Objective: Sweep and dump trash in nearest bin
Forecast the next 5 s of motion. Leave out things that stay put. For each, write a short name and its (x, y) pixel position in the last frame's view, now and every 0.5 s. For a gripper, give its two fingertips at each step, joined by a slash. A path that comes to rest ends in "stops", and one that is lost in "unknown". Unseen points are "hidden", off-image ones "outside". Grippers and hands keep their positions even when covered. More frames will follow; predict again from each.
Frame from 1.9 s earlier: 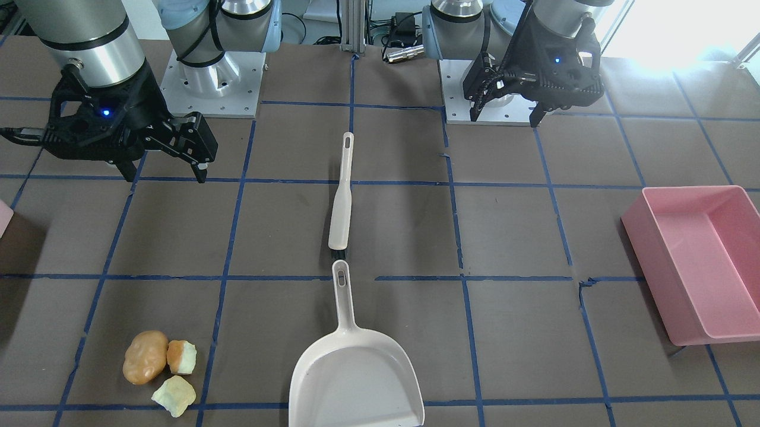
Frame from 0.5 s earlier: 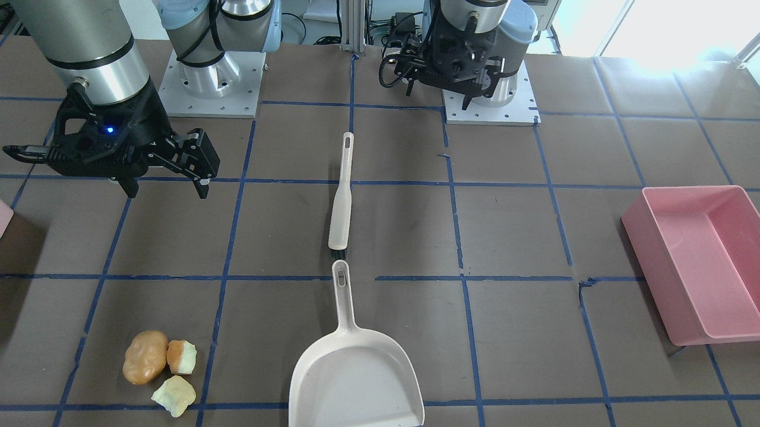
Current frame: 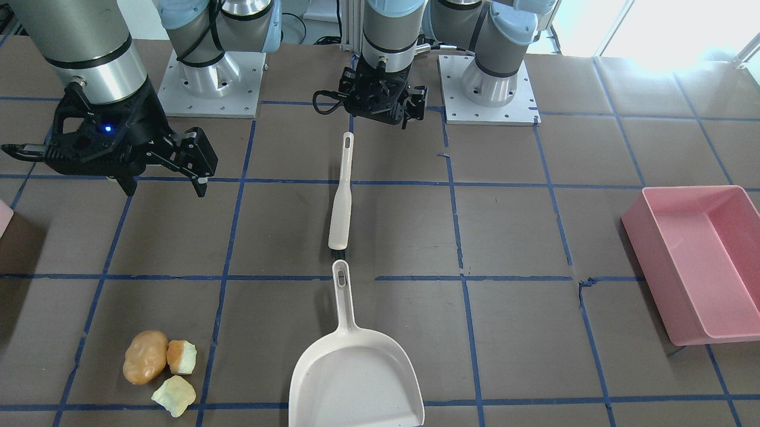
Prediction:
white hand brush with dark bristles: (342, 198) (342, 198) (342, 198) (340, 198) (333, 199) (327, 201) (338, 202) (349, 203) (399, 220) (474, 248) (501, 235)
robot's left gripper: (401, 126)/(356, 115) (369, 153)/(330, 143) (359, 159)/(323, 147) (360, 163)/(325, 152) (361, 166)/(329, 156) (352, 165)/(341, 162) (350, 166)/(339, 163) (365, 164)/(353, 161) (390, 156)/(377, 153) (473, 189)/(459, 187) (506, 181)/(491, 178)
robot's right gripper: (201, 194)/(136, 193) (198, 195)/(133, 194) (197, 197)/(131, 195) (196, 199)/(130, 197) (198, 200)/(133, 199) (198, 201)/(133, 199) (198, 200)/(134, 199) (202, 199)/(137, 198) (209, 198)/(146, 199) (236, 199)/(175, 202) (304, 224)/(249, 235)

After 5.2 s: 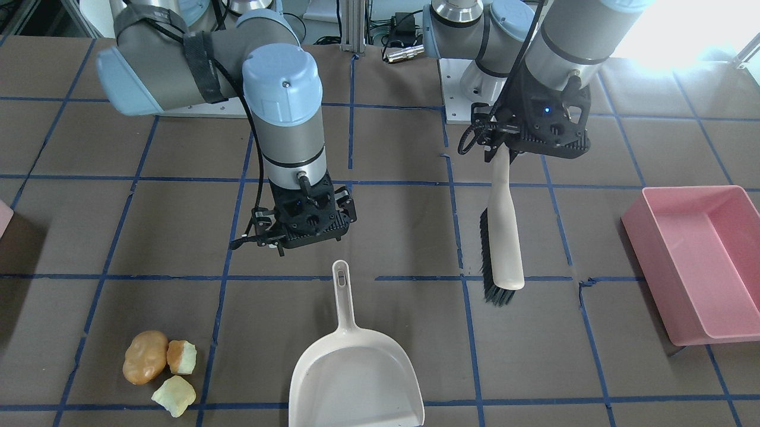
white hand brush with dark bristles: (502, 222) (499, 208) (496, 195) stops
white dustpan: (355, 363) (355, 363) (355, 363) (355, 363) (355, 363) (355, 363) (355, 362) (350, 361) (315, 358) (281, 355) (236, 350)
robot's left gripper: (503, 162)/(488, 160) (504, 140)/(488, 138) (501, 132)/(486, 130) (502, 131)/(486, 129) (503, 131)/(488, 129) stops
robot's right gripper: (334, 237)/(282, 250) (350, 258)/(301, 271) (361, 271)/(314, 280) (366, 279)/(320, 284) (364, 284)/(324, 288) (356, 288)/(326, 292) (356, 287)/(327, 291) (350, 289)/(334, 291) (347, 288)/(331, 290) (313, 287)/(295, 290) (213, 261)/(193, 268)

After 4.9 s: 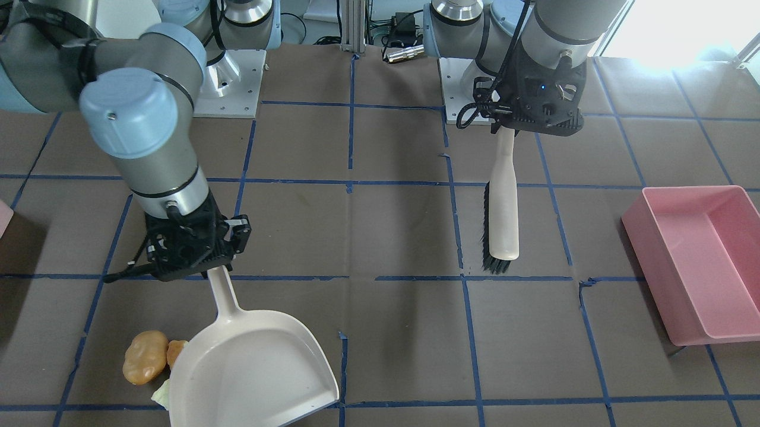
white hand brush with dark bristles: (502, 195) (473, 195) (432, 209) (367, 250) (303, 291) (251, 316) (229, 313) (222, 311) (215, 309) (207, 307) (201, 309)
white dustpan: (251, 352) (144, 334) (72, 323) (66, 322) (59, 322) (55, 329) (57, 346) (64, 345) (70, 343) stops
robot's left gripper: (509, 132)/(493, 130) (502, 133)/(486, 131) (435, 143)/(419, 141) (376, 178)/(361, 176) (311, 246)/(296, 244) (272, 266)/(258, 266) (245, 264)/(232, 265) (234, 269)/(221, 272) (223, 264)/(210, 266) (207, 259)/(193, 262) (200, 258)/(186, 261)
robot's right gripper: (228, 268)/(208, 274) (94, 233)/(73, 244) outside outside outside outside outside outside outside stops

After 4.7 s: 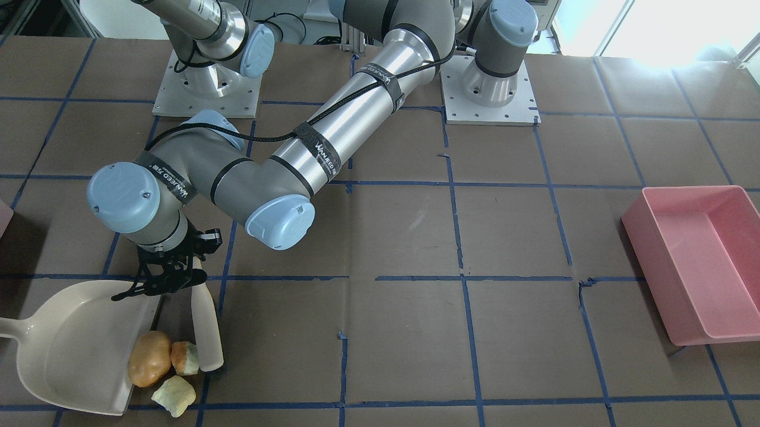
white hand brush with dark bristles: (204, 306) (199, 310) (196, 313) (195, 314) (194, 314) (194, 317) (194, 322) (194, 327) stops
robot's left gripper: (203, 257)/(190, 261) (199, 259)/(186, 263) (201, 265)/(188, 267) (200, 267)/(187, 268) (203, 265)/(190, 267) (199, 268)/(186, 271) (198, 273)/(184, 275) (202, 279)/(189, 281) (208, 285)/(195, 287) stops

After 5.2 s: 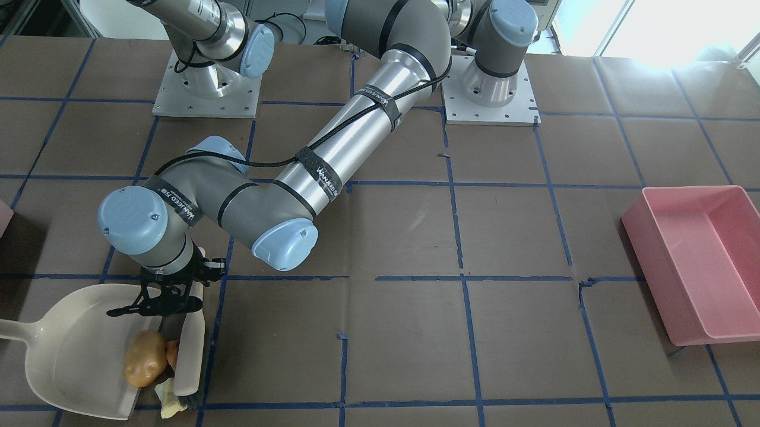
white hand brush with dark bristles: (191, 330) (183, 325) (176, 320) (164, 312) (141, 295) (119, 278) (144, 303) (182, 339) (216, 372) (195, 348) (172, 324)
white dustpan: (78, 350) (80, 349) (81, 349) (82, 349) (84, 349) (85, 349) (90, 350) (95, 352) stops
round brown bread roll: (145, 358) (136, 362) (127, 366) (115, 368) (97, 364) (79, 360) (81, 361) (88, 364) (95, 366) stops
small white bread chunk with orange crust: (177, 355) (168, 349) (159, 344) (149, 339) (139, 333) (129, 326) (132, 326) (138, 328) stops
pale yellow bread piece: (173, 397) (168, 400) (162, 402) (159, 402) (165, 398) (170, 393) (171, 393) (171, 393) (171, 392) (164, 389) (156, 385)
robot's left gripper: (208, 283)/(194, 284) (207, 275)/(194, 276) (212, 272)/(199, 272) (196, 268)/(183, 265) (183, 262)/(173, 255) (177, 247)/(168, 238) (202, 256)/(187, 252) (221, 293)/(206, 295) (224, 301)/(210, 303) (222, 295)/(208, 294) (206, 274)/(193, 272)
robot's right gripper: outside outside outside outside outside outside outside (3, 326)/outside (9, 329)/outside stops

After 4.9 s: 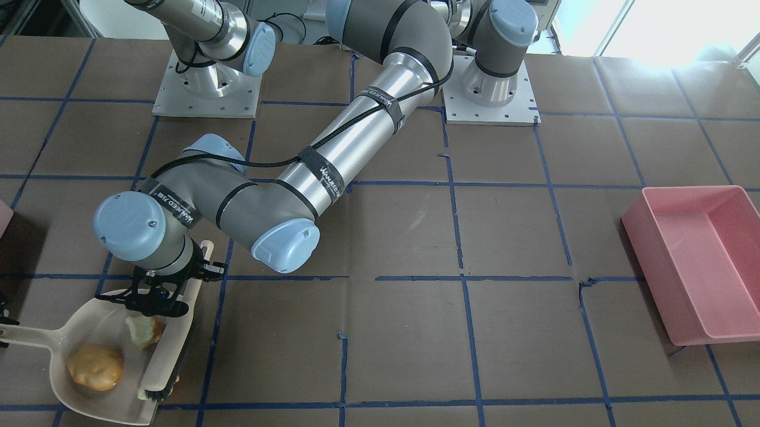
white hand brush with dark bristles: (176, 327) (148, 301) (153, 272) (221, 240) (289, 207) (321, 196) (332, 200) (344, 203) stops
white dustpan: (100, 353) (100, 354) (101, 355) (102, 356) (103, 358) (84, 353) (53, 344) (22, 336) hidden hidden hidden
round brown bread roll: (95, 366) (94, 366) (93, 367) (93, 368) (94, 370) (75, 372) (44, 375) (12, 378) hidden hidden hidden
small white bread chunk with orange crust: (144, 330) (139, 327) (137, 326) (137, 328) (138, 330) (114, 328) (76, 322) (38, 317) hidden hidden hidden
pale yellow bread piece: (158, 385) (147, 380) (140, 378) (140, 381) (139, 384) hidden hidden hidden hidden hidden hidden
robot's left gripper: (209, 278)/(196, 276) (188, 253)/(176, 249) (177, 231)/(165, 226) (225, 214)/(212, 211) (309, 163)/(297, 161) (350, 145)/(338, 143) (350, 148)/(339, 147) (355, 155)/(344, 155) (357, 156)/(346, 157) stops
robot's right gripper: (10, 328)/(0, 347) (10, 328)/outside (9, 328)/outside (9, 328)/outside (12, 329)/(1, 347) (14, 332)/(3, 350) outside outside outside outside outside

